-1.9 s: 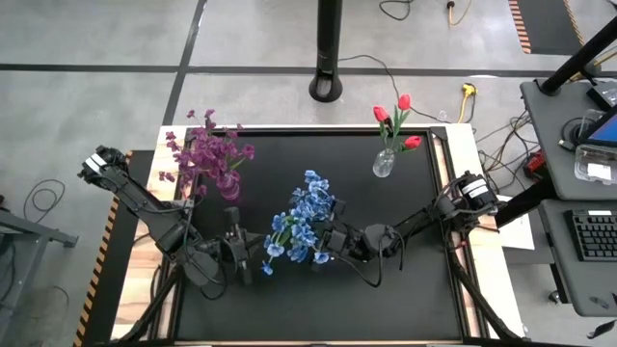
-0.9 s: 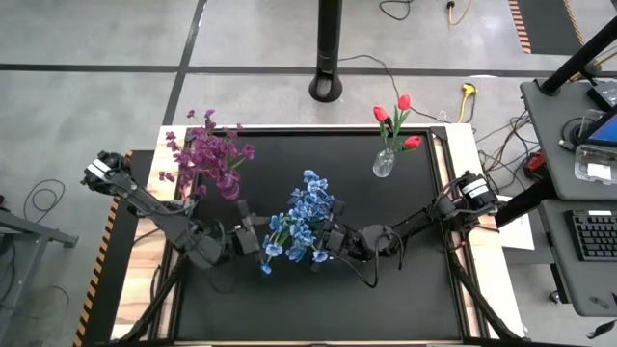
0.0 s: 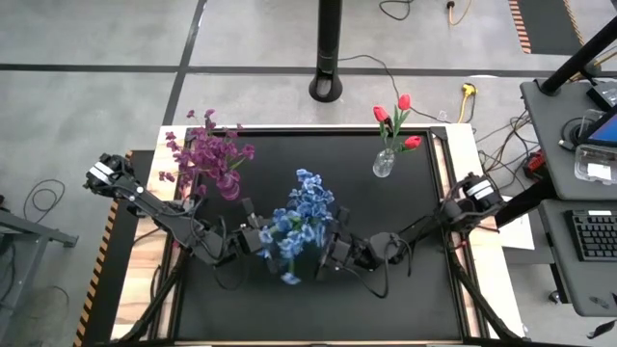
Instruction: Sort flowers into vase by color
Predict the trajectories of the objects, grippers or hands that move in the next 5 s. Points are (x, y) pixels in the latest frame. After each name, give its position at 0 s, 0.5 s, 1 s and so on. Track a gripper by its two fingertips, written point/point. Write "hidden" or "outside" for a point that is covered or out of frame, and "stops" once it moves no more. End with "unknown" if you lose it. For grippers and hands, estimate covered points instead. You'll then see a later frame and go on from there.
left gripper: (284, 219)/(290, 237) (286, 222)/(289, 231) (285, 222)/(288, 231) (282, 225)/(286, 237) (270, 240)/(271, 252) (254, 258)/(254, 272) (255, 264)/(255, 280) (258, 274)/(256, 288) (237, 297)/(231, 310) (230, 289)/(228, 299) (222, 281)/(224, 288)
right gripper: (305, 229)/(304, 234) (316, 230)/(315, 235) (323, 231)/(321, 240) (332, 232)/(325, 248) (347, 230)/(336, 247) (354, 227)/(343, 242) (356, 216)/(346, 231) (371, 216)/(368, 236) (377, 215)/(374, 235) (382, 218)/(381, 237) (387, 221)/(389, 240)

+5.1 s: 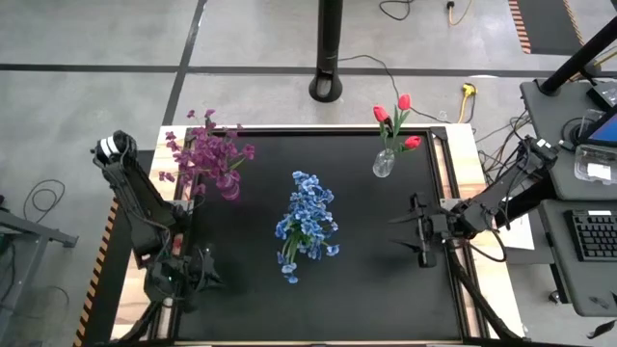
left gripper: (221, 280)/(224, 286) (210, 265)/(212, 271) (217, 266)/(217, 270) (229, 267)/(227, 270) (237, 260)/(235, 263) (238, 253)/(237, 255) (238, 245)/(237, 247) (239, 236)/(239, 238) (240, 226)/(240, 228) stops
right gripper: (389, 222)/(390, 240) (392, 218)/(393, 236) (393, 215)/(395, 233) (393, 214)/(396, 232) (393, 214)/(396, 231) (407, 203)/(409, 220) (407, 208)/(410, 226) stops

